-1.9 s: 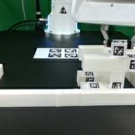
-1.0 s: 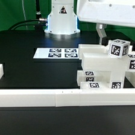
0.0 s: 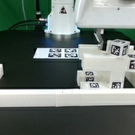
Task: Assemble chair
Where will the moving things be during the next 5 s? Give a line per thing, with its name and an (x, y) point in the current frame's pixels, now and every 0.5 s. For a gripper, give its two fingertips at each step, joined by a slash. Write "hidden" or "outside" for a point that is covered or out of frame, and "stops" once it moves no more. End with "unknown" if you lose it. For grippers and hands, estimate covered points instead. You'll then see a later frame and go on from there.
gripper: (106, 50)/outside (108, 49)/(133, 48) (115, 49)/(126, 49) (113, 49)/(127, 50) (114, 48)/(128, 50) (104, 48)/outside (108, 48)/outside (111, 51)/(132, 48) (111, 51)/(127, 47) (116, 50)/(123, 48) (113, 50)/(124, 49)

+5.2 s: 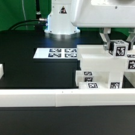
white chair assembly: (115, 66) (115, 66) (119, 66) stops
gripper: (112, 50)/(125, 49) (111, 49)/(125, 50) (112, 49)/(126, 50) (108, 44)/outside (108, 41)/outside (110, 34)/outside (107, 32)/(133, 31) (112, 42)/(134, 41) (107, 44)/(130, 43) (103, 45)/(125, 44) (103, 49)/(125, 49)

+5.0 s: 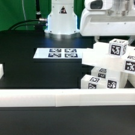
gripper: (103, 49)/(125, 49) (101, 54)/(122, 54) (103, 56)/(123, 56) (101, 58)/(122, 57) (99, 58)/(119, 58) (97, 60)/(117, 59) (99, 60)/(118, 59) (98, 60)/(117, 60) (103, 60)/(112, 60) (102, 60)/(111, 60) (104, 45)/(114, 44)

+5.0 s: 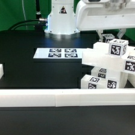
white tagged cube nut: (118, 48) (118, 48) (118, 48) (118, 48) (118, 48) (118, 48) (118, 48) (116, 48) (114, 48) (113, 48) (112, 47)
white tagged cube nut: (109, 40) (119, 32) (128, 27) (128, 30) (127, 34) (127, 36) (127, 38) (125, 38) (123, 38) (124, 38) (126, 38)
white chair assembly: (119, 66) (119, 66) (119, 66) (119, 66) (119, 66) (118, 66) (118, 66) (117, 66) (115, 66) (115, 66) (116, 65)
gripper: (104, 45)/(114, 44) (106, 40)/(116, 40) (125, 29)/outside (126, 34)/outside (124, 37)/outside (124, 38)/outside (123, 40)/(134, 39) (122, 40)/(134, 39) (119, 40)/(131, 40) (120, 40)/(133, 41) (119, 40)/(132, 41)

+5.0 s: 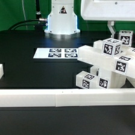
white tagged cube nut: (112, 47) (110, 47) (109, 47) (109, 47) (109, 47) (109, 47) (109, 47) (109, 47) (109, 47) stops
white tagged cube nut: (126, 38) (124, 38) (122, 38) stops
gripper: (119, 40)/(132, 41) (119, 40)/(132, 41) (112, 41)/outside (114, 35)/outside (116, 38)/outside (122, 38)/outside (124, 42)/(134, 39) (121, 43)/(128, 40) (120, 43)/(124, 41) (119, 43)/(124, 41) (117, 43)/(126, 42)

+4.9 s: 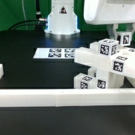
white tagged cube nut: (108, 48) (108, 48) (105, 47) (105, 47) (105, 47) (105, 47) (105, 47) (105, 47) (104, 47) (103, 46) (105, 45)
white tagged cube nut: (123, 39) (123, 39) (123, 39) (124, 39) (124, 39) (124, 39) (124, 39) (124, 39) (123, 39) (125, 39) (127, 39)
gripper: (117, 43)/(125, 42) (116, 43)/(127, 42) (118, 42)/(129, 43) (115, 41)/outside (113, 40)/outside (115, 41)/outside (118, 41)/(131, 40) (121, 41)/(128, 40) (117, 42)/(128, 41) (119, 42)/(131, 41) (123, 41)/(134, 42)

